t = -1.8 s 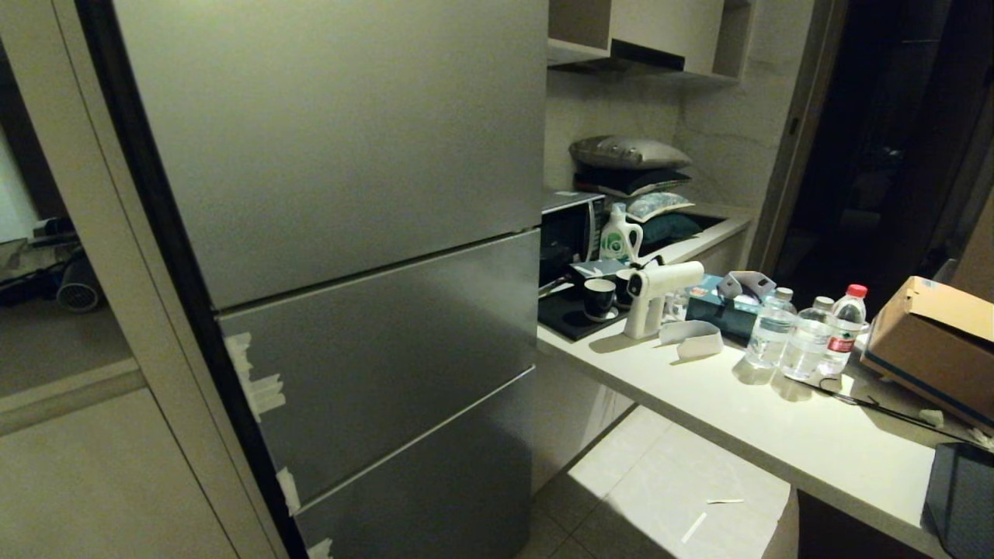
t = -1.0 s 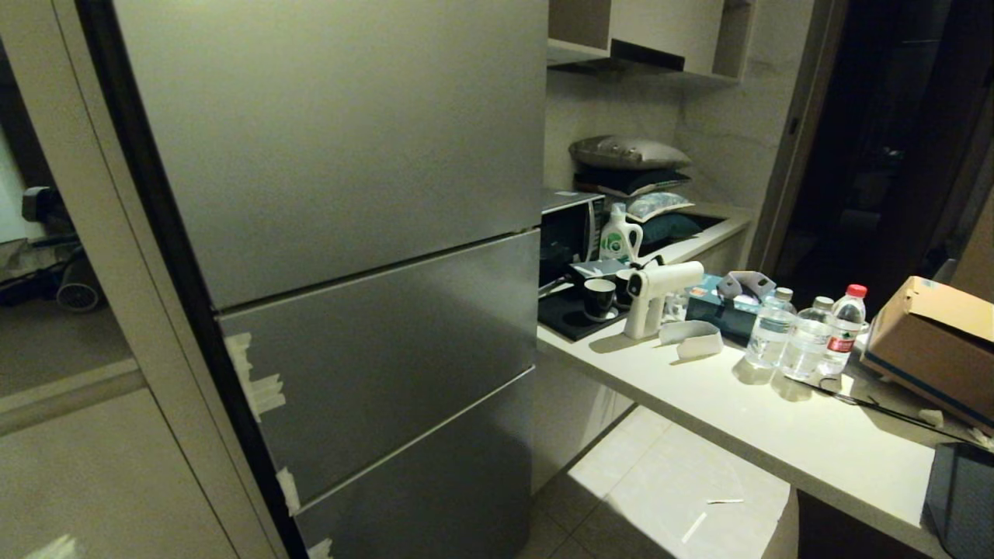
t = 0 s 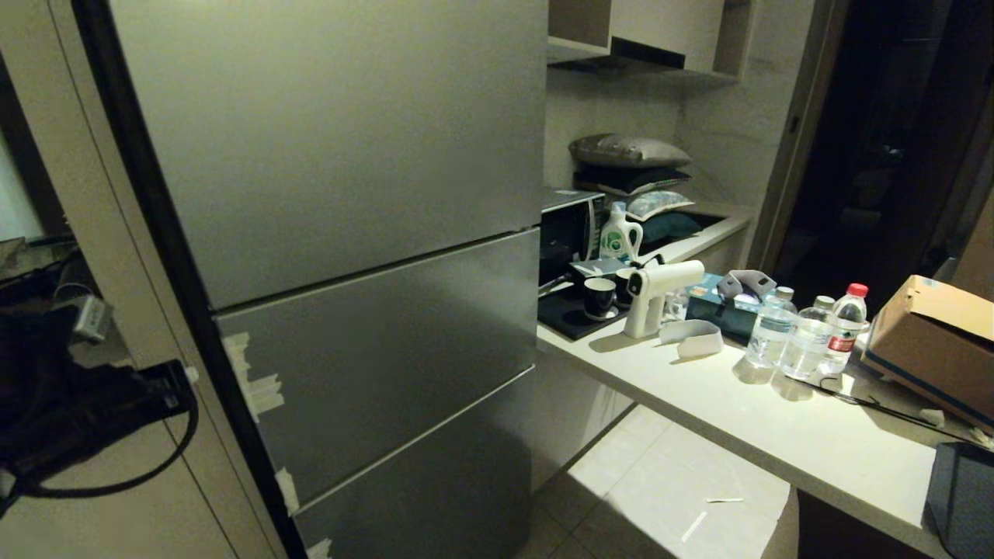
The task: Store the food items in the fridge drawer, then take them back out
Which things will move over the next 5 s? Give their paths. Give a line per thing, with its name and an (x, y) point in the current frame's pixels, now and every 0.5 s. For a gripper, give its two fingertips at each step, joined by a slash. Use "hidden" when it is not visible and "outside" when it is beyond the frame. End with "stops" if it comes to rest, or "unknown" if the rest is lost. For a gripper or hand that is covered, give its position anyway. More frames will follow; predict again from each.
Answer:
robot's left gripper: (185, 371)/(188, 370) (199, 366)/(202, 365) (213, 366)/(216, 366) (229, 366)/(232, 365) (235, 372)/(238, 372) (224, 374)/(227, 373) (206, 374)/(208, 374) (222, 363)/(225, 363) (246, 369)/(248, 368) (257, 375)/(259, 374) (261, 379)/(263, 378)

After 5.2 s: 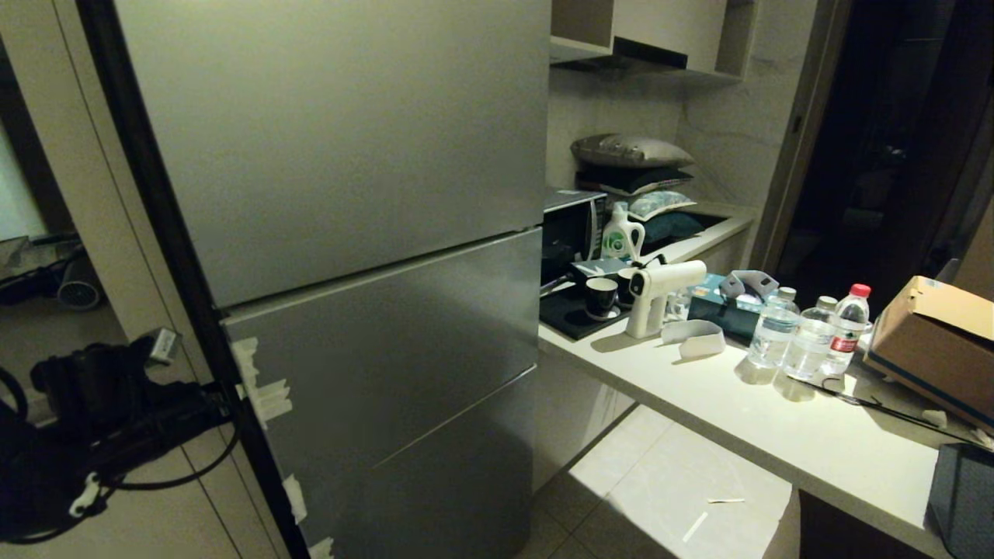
silver middle fridge door: (391, 362) (396, 371) (417, 382) (440, 394) (513, 401) (626, 397) (674, 376) (684, 359) (686, 356) (686, 356) (704, 359)
robot's left gripper: (262, 381)/(264, 381) (267, 395)/(269, 395) (298, 434)/(299, 434) (293, 424)/(296, 424) (286, 403)/(288, 403) (245, 333)/(247, 333) (91, 398)/(95, 399) outside outside outside outside

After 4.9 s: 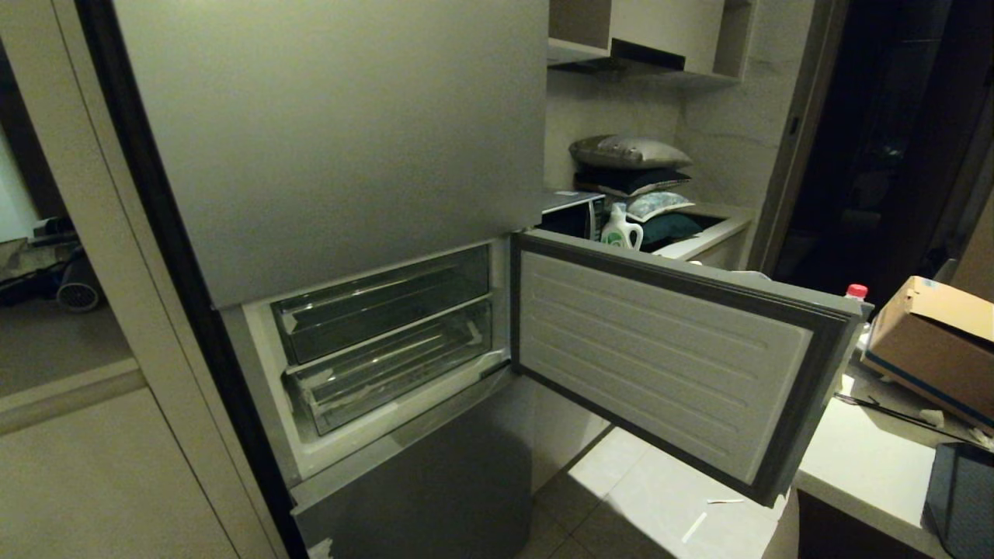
silver middle fridge door: (686, 356) (751, 369) (864, 396) (945, 411) (965, 400) (977, 382) (982, 356) (985, 331) (986, 320) stops
clear plastic fridge drawer: (393, 366) (447, 359) (559, 353) (690, 370) (732, 367) (759, 356) (766, 333) (774, 311) (778, 300) stops
robot's right gripper: outside outside outside outside outside outside outside outside outside (964, 450)/outside (727, 349)/(775, 340)

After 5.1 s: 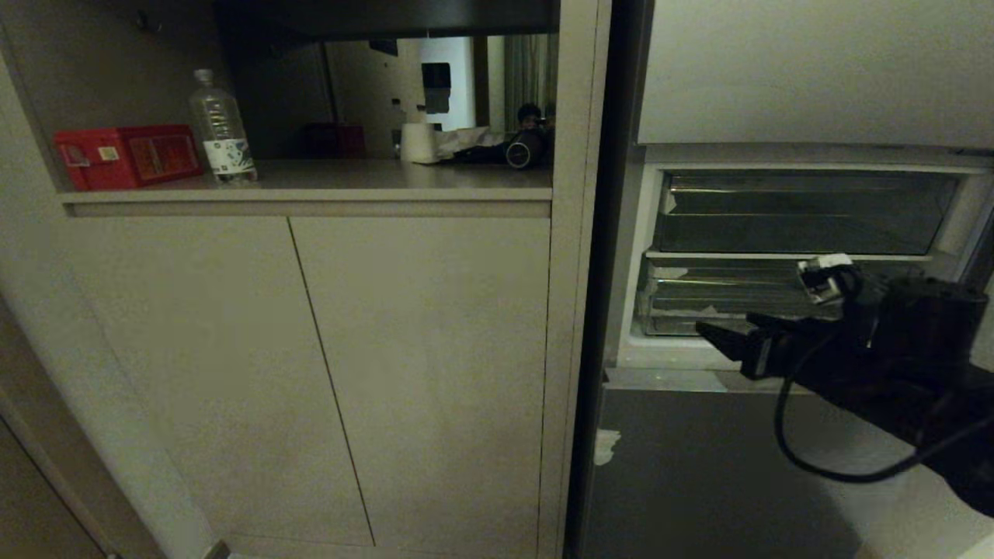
robot's right gripper: (702, 323)/(753, 315) (662, 302)/(719, 297) (659, 293)/(719, 292) (649, 288)/(708, 287) (644, 286)/(702, 286) (648, 287)/(706, 288) (652, 282)/(710, 284) (649, 281)/(706, 282) (647, 280)/(703, 281) stops

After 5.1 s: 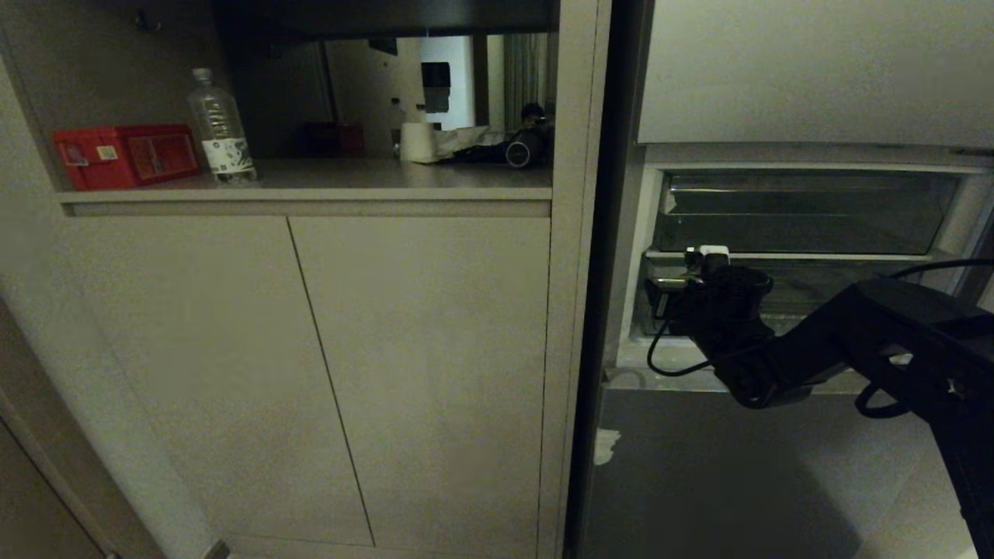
robot's right gripper: (652, 281)/(692, 282) (652, 283)/(654, 283) (653, 287)/(655, 287) (670, 303)/(673, 303) (671, 317)/(704, 317) (703, 329)/(751, 331) (839, 325)/(841, 325) outside outside outside outside

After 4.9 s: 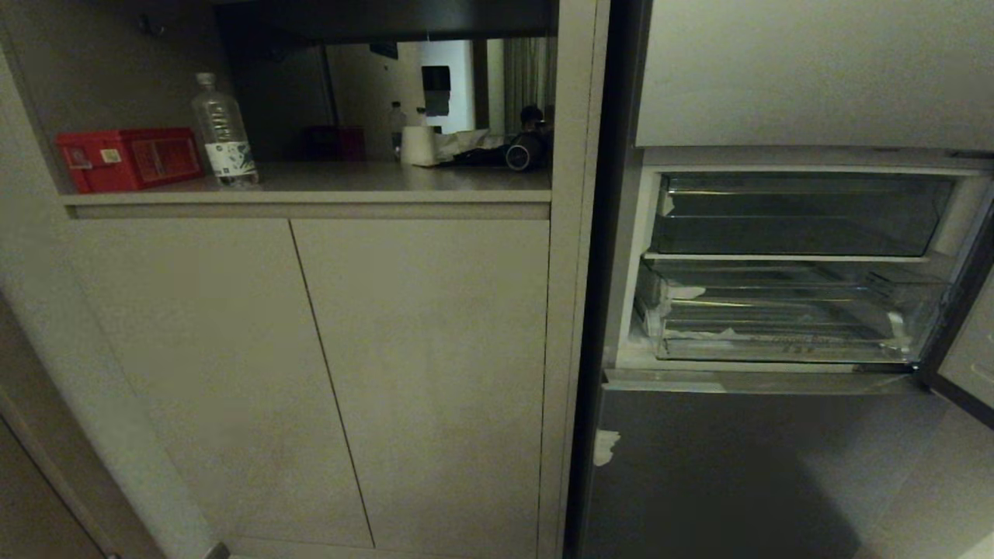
silver middle fridge door: (986, 320) (984, 335) (982, 350) (979, 366) (975, 388) stops
clear plastic fridge drawer: (794, 311) (789, 324) (784, 337) (778, 352) (770, 373) stops
robot's right gripper: outside outside outside outside outside outside outside (809, 363)/(810, 363) (765, 360)/(766, 360) (753, 352)/(754, 352) (749, 340)/(750, 340)

